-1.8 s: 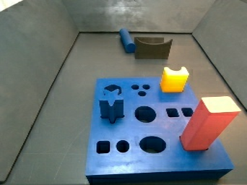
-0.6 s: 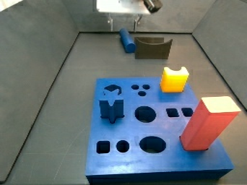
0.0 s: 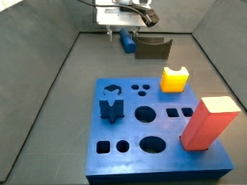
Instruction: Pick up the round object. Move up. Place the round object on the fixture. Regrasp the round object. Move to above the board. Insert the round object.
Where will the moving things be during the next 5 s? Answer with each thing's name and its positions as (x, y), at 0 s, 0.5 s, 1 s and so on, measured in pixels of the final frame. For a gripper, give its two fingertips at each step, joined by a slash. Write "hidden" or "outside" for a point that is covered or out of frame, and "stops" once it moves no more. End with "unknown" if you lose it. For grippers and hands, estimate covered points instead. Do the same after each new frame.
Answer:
blue cylinder: (127, 40) (127, 40) (123, 40) (120, 41) (119, 42) (119, 34) (120, 20) (120, 7) hidden hidden hidden
gripper: (132, 42)/(113, 41) (132, 44)/(113, 44) (127, 45)/(116, 45) (125, 45)/(117, 45) (124, 46)/(115, 46) (124, 39)/(115, 39) (125, 28)/(115, 28) (125, 12)/(115, 12) outside (144, 3)/(131, 4) (156, 7)/(143, 8)

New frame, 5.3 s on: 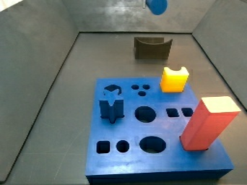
blue cylinder: (154, 1) (156, 0) (156, 0) (156, 7) (155, 27) (153, 39) stops
gripper: (160, 7)/(148, 8) (163, 5)/(151, 6) (164, 5)/(152, 6) (162, 17)/(150, 17) (160, 37)/(149, 37) (160, 44)/(149, 43) (168, 38)/(144, 37) (172, 21)/(146, 19) (179, 4)/(151, 1) outside outside

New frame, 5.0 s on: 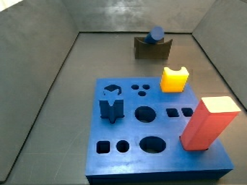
blue cylinder: (151, 39) (151, 39) (151, 39) (151, 39) (151, 39) (151, 39) (151, 39) (152, 39) (157, 29) (162, 10) hidden
gripper: outside outside outside outside outside outside (172, 21)/(146, 20) (168, 37)/(144, 37) (165, 29)/(154, 29) (172, 5)/(160, 5) outside

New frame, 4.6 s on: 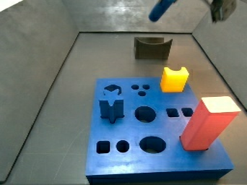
blue cylinder: (163, 6) hidden hidden hidden hidden hidden hidden (128, 11) (144, 41) (153, 74) (154, 75)
gripper: (173, 2)/(161, 1) outside outside outside outside outside outside outside (167, 18)/(139, 15) (170, 57)/(144, 54) (171, 58)/(144, 56)

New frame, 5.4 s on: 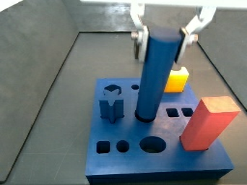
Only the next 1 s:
blue cylinder: (156, 77) (156, 82) (154, 87)
gripper: (173, 62)/(147, 61) (173, 68)/(149, 66) (171, 69)/(147, 68)

